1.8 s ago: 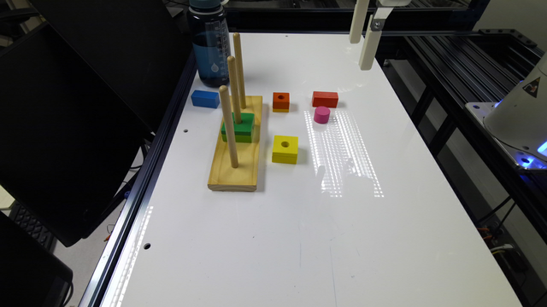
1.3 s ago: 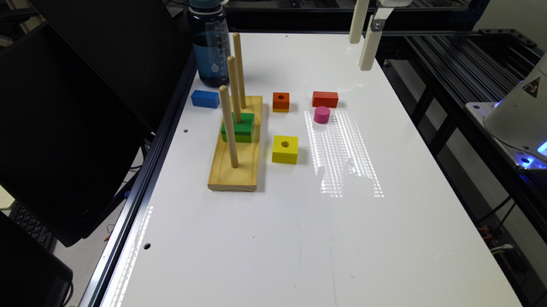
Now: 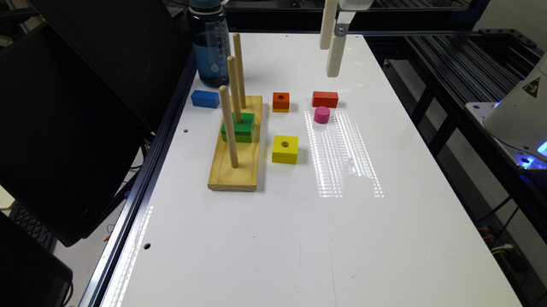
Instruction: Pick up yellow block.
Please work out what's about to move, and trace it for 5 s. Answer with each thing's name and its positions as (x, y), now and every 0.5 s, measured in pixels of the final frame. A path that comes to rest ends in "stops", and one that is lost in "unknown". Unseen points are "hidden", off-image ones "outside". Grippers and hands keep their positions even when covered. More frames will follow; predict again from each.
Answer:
gripper: (327, 56) (324, 60) (315, 72) (311, 82) (299, 91) (294, 105) (293, 114) (291, 121) (289, 135) stops

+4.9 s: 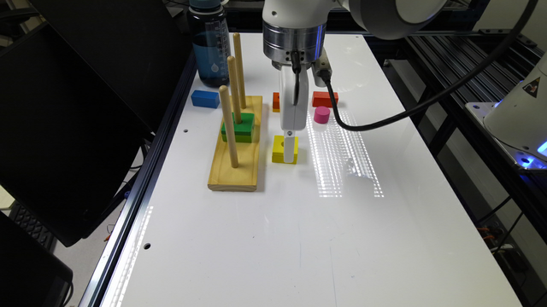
gripper: (288, 135) (289, 136) (289, 140) (288, 143) (283, 144) stops

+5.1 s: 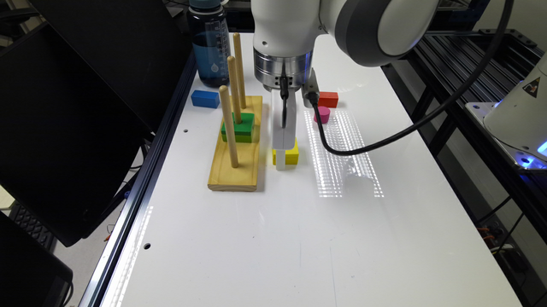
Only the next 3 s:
yellow block with hole: (285, 151) (285, 151) (285, 151) (285, 151) (284, 131) (285, 124) (287, 104)
gripper: (282, 148) (281, 148) (281, 148) (281, 147) (281, 128) (281, 119) (283, 100)

